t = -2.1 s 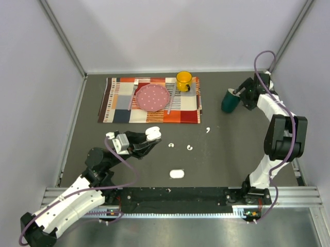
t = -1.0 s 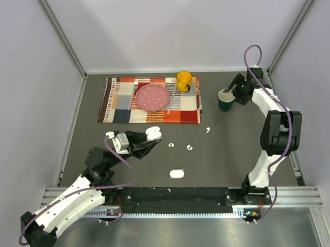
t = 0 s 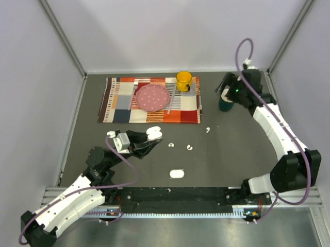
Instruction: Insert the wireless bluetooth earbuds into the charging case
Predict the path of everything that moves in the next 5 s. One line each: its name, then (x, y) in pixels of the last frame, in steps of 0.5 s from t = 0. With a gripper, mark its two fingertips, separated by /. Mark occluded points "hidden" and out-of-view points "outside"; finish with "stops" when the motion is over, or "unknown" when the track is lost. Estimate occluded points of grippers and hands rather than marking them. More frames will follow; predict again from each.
white squarish charging case: (154, 133) (153, 134) (151, 134) (151, 134) (151, 134) (151, 134) (151, 134) (151, 134) (152, 130) (154, 126) (157, 125)
white stemmed earbud: (208, 130) (208, 130) (208, 130) (208, 130) (208, 130) (209, 131) (210, 131) (209, 131) (203, 118) (192, 110) (177, 113)
robot's left gripper: (159, 133)/(161, 138) (158, 134)/(160, 139) (155, 134)/(158, 139) (155, 134)/(158, 139) (155, 134)/(158, 139) (156, 134)/(158, 139) (156, 134)/(158, 139) (156, 134)/(158, 139) (156, 131)/(159, 135) (158, 124)/(161, 128) (161, 125)/(164, 130)
robot's right gripper: (216, 91)/(231, 97) (207, 121)/(220, 125) (207, 129)/(216, 132) (206, 128)/(214, 130) (207, 128)/(213, 130) (208, 128)/(213, 130) (209, 129)/(212, 129) (209, 128)/(211, 129) (204, 112)/(206, 112) (196, 103)/(198, 103) (174, 115)/(176, 113)

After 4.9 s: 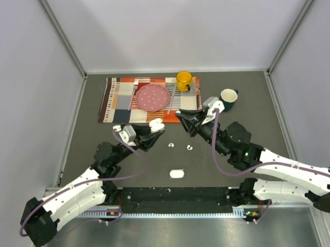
white squarish charging case: (157, 125) (156, 125) (154, 125) (154, 125) (153, 125) (152, 126) (152, 125) (150, 125) (145, 125) (138, 127) (134, 129)
white stemmed earbud: (178, 112) (167, 120) (159, 123) (157, 123) (157, 123) (157, 125) (155, 125) (154, 125) (157, 133) stops
robot's left gripper: (161, 125)/(164, 130) (160, 125)/(163, 130) (159, 125)/(162, 129) (158, 125)/(161, 129) (157, 124)/(160, 129) (157, 125)/(160, 130) (156, 124)/(159, 129) (154, 124)/(157, 128) (150, 124)/(154, 128) (142, 126)/(146, 130) (139, 127)/(143, 131)
robot's right gripper: (177, 112)/(179, 110) (165, 120)/(167, 118) (159, 122)/(161, 120) (158, 120)/(160, 117) (157, 122)/(159, 120) (157, 125)/(159, 123) (151, 127)/(156, 121) (151, 129)/(166, 112) (175, 95)/(196, 87) (182, 102)/(201, 103) (176, 110)/(192, 114)

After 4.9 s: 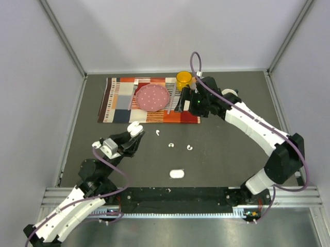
white squarish charging case: (135, 129) (126, 128) (132, 133) stops
robot's left gripper: (139, 127)/(143, 131) (131, 125)/(135, 128) (138, 133)/(142, 136) stops
robot's right gripper: (176, 110)/(192, 114) (173, 117)/(187, 119) (161, 125)/(172, 127) (158, 125)/(165, 127) (155, 127)/(162, 128) (155, 130)/(161, 131) (154, 130)/(159, 131) stops

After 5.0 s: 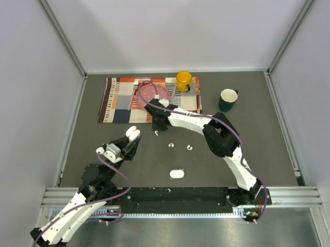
white squarish charging case: (133, 134) (133, 134) (134, 133) (139, 132) (147, 132) (154, 132) (157, 132) (156, 131) (154, 131) stops
white stemmed earbud: (156, 133) (156, 133) (157, 132) hidden (188, 119) (183, 120) (174, 121) (160, 127) (153, 128) (151, 129) (151, 129)
robot's left gripper: (136, 132)/(140, 135) (136, 132)/(140, 135) (135, 132)/(139, 134) (142, 131)/(146, 135) (152, 132)/(155, 136) (158, 132)/(161, 136) (161, 131)/(164, 135) (160, 130)/(163, 134) stops
robot's right gripper: (155, 130)/(158, 130) (156, 130)/(157, 130) (160, 125)/(161, 125) (180, 125)/(181, 126) (188, 117)/(189, 118) (188, 112)/(189, 112) (177, 116)/(178, 116) (164, 123)/(165, 123) (155, 124)/(156, 124) (152, 126)/(154, 125) (153, 126)/(154, 126)

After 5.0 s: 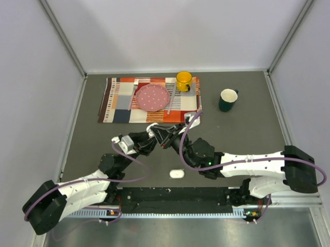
white squarish charging case: (153, 130) (152, 129) (151, 129) (150, 128) (148, 129) (146, 131) (152, 140) (155, 145) (155, 144) (156, 136) (159, 128)
robot's left gripper: (158, 129)/(161, 133) (158, 128)/(161, 132) (156, 128)/(160, 131) (155, 127)/(158, 131) (153, 127)/(157, 131) (152, 129)/(156, 133) (157, 139)/(160, 144) (161, 143)/(164, 149) (161, 142)/(163, 148) (159, 138)/(162, 142) (158, 127)/(161, 128)
robot's right gripper: (152, 126)/(154, 125) (151, 126)/(152, 126) (151, 128)/(152, 127) (149, 128)/(152, 127) (145, 125)/(151, 122) (146, 121)/(165, 112) (156, 121)/(174, 115) (150, 135)/(166, 126) (148, 135)/(165, 128) (159, 136)/(176, 130) (185, 125)/(203, 126)

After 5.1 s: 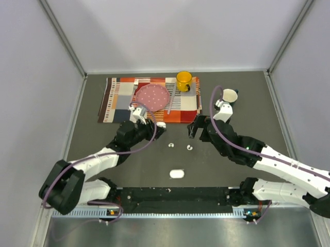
white squarish charging case: (160, 126) (161, 129) (162, 133) stops
robot's left gripper: (162, 128)/(165, 129) (166, 135)/(169, 134) (166, 137)/(168, 135) (162, 135)/(169, 130) (156, 136)/(165, 131) (141, 134)/(153, 131) (124, 130)/(139, 128) (126, 132)/(141, 132) stops
robot's right gripper: (189, 125)/(208, 127) (195, 124)/(213, 126) (196, 124)/(215, 126) (196, 124)/(214, 126) (195, 125)/(214, 127) (189, 150)/(203, 140) (183, 175)/(189, 158) (180, 183)/(180, 165) (175, 183)/(174, 170) (178, 184)/(177, 170) (180, 180)/(179, 172)

